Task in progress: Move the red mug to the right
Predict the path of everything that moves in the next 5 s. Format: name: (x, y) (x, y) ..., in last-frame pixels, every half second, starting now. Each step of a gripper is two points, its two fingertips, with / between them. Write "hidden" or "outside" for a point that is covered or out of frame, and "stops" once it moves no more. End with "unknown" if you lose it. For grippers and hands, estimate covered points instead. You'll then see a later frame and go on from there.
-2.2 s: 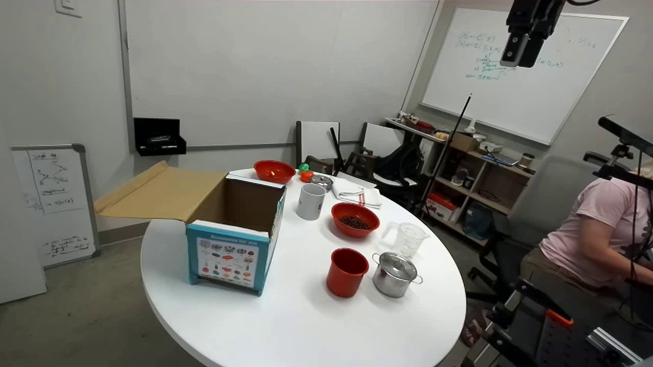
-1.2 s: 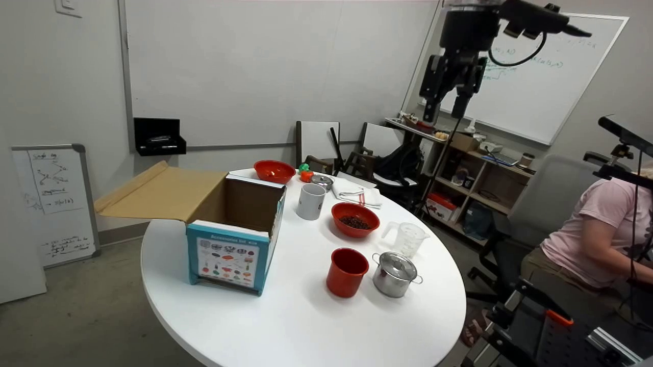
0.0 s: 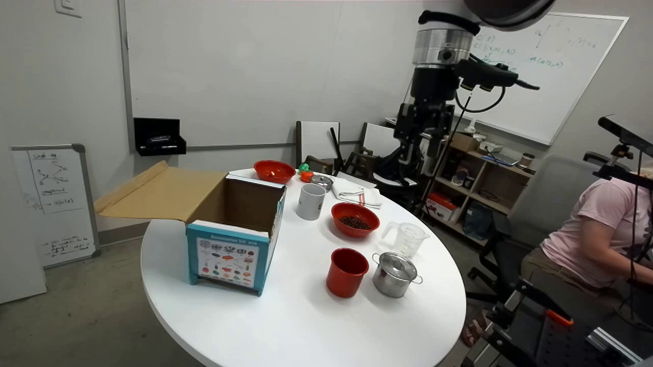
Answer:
gripper: (430, 156)/(405, 162) (400, 167)/(375, 171) (386, 192)/(363, 197) (383, 214)/(359, 220) (384, 228)/(360, 235) (388, 235)/(360, 240) (385, 236)/(356, 240) (381, 228)/(355, 237) (371, 229)/(348, 241) (367, 239)/(350, 252) (364, 241)/(353, 251)

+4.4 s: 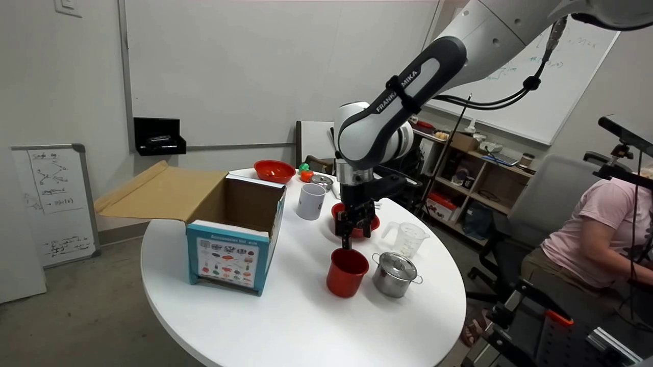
red mug: (347, 272) (347, 269) (343, 265) (337, 258) (330, 234) (349, 204) (367, 176) (378, 161) (385, 160) (392, 159) (394, 167)
gripper: (366, 238)/(348, 250) (366, 240)/(353, 252) (355, 245)/(350, 250) (347, 246)/(346, 247) (343, 226)/(342, 226) (363, 199)/(361, 198) (389, 172)/(387, 171) (391, 160)/(388, 159) (389, 163)/(387, 162) (407, 157)/(406, 156) (417, 166)/(416, 164)

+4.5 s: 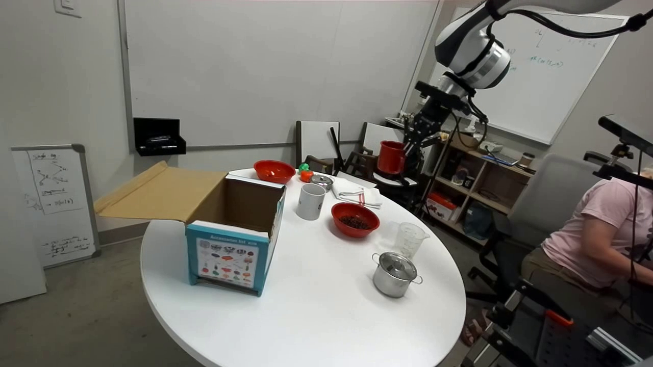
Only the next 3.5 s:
red mug: (392, 158) (394, 167) (395, 175) (397, 184) (393, 195) (390, 205) (387, 214) (386, 214)
gripper: (405, 157)/(403, 156) (419, 165)/(418, 164) (397, 171)/(396, 170) (402, 184)/(402, 183) (396, 205)/(396, 204) (394, 211)/(393, 210) (393, 215)/(392, 214) (394, 218)/(389, 210)

